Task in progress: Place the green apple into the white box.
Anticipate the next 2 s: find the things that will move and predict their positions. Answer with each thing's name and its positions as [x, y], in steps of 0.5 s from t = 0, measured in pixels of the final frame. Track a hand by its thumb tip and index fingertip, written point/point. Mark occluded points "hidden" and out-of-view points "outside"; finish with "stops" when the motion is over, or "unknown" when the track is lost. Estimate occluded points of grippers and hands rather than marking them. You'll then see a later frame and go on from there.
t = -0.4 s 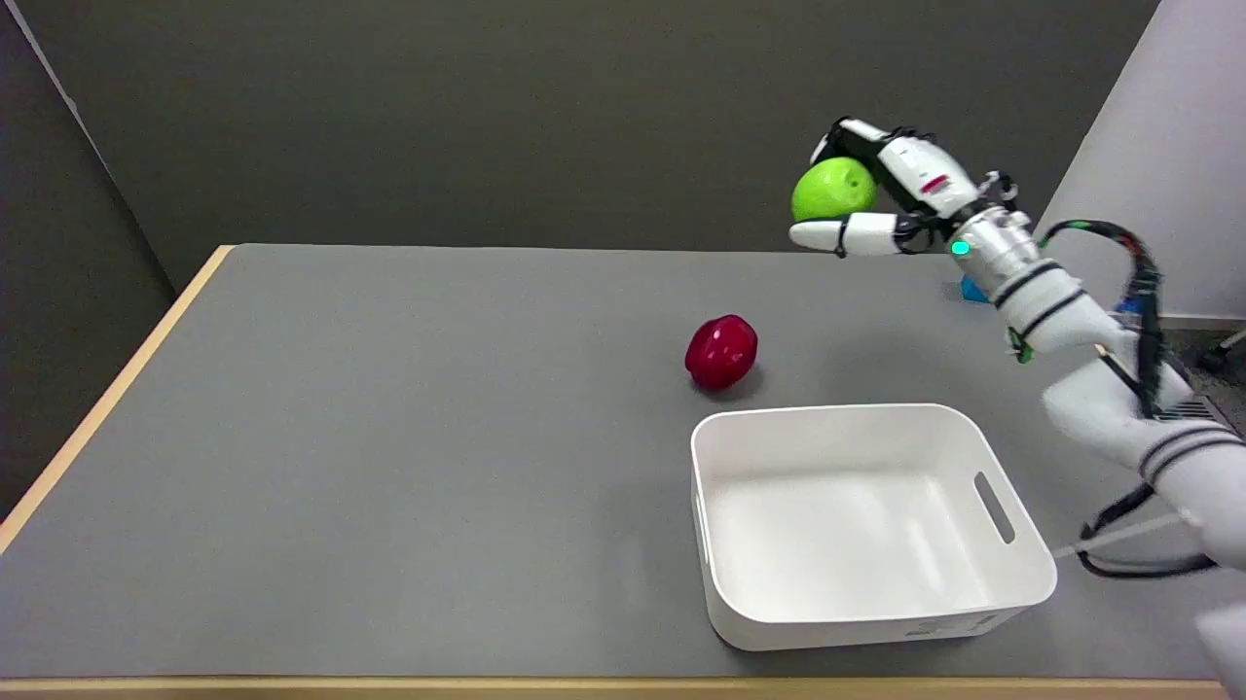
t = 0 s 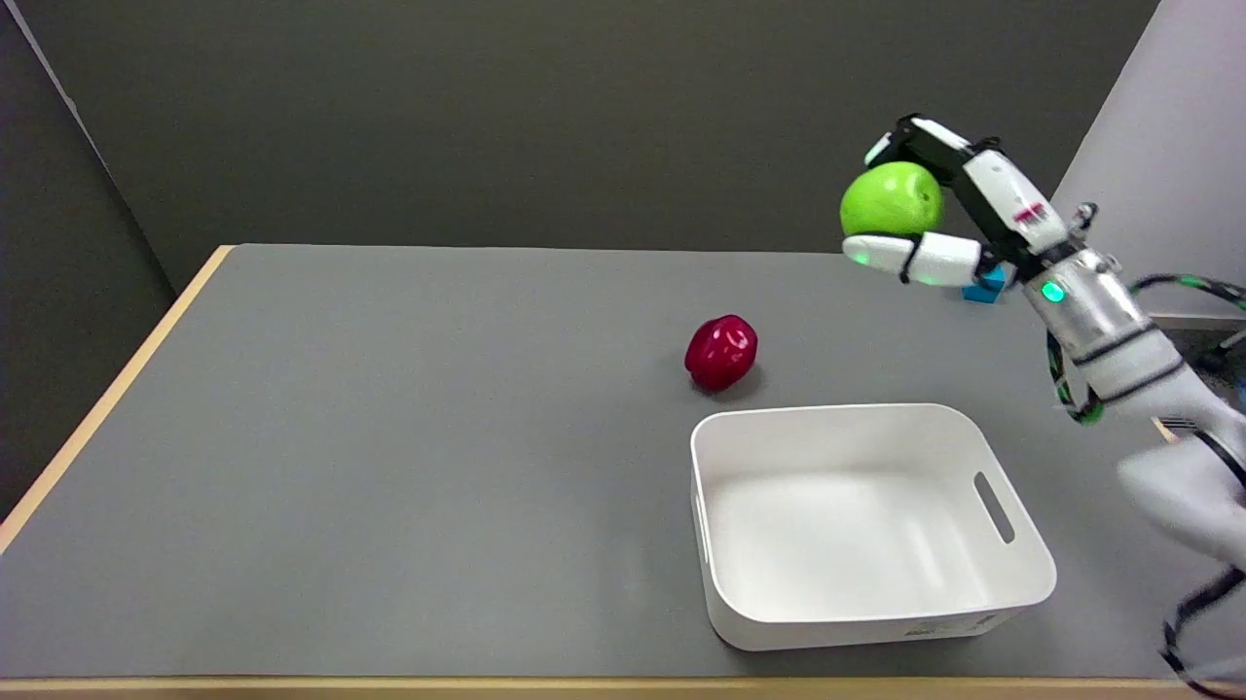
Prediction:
green apple: [892, 206] [921, 303] [942, 370] [951, 444] [946, 494]
robot hand: [847, 247]/[870, 163] [884, 350]/[894, 251] [913, 412]/[913, 319] [963, 439]/[950, 331] [1012, 424]/[989, 288]

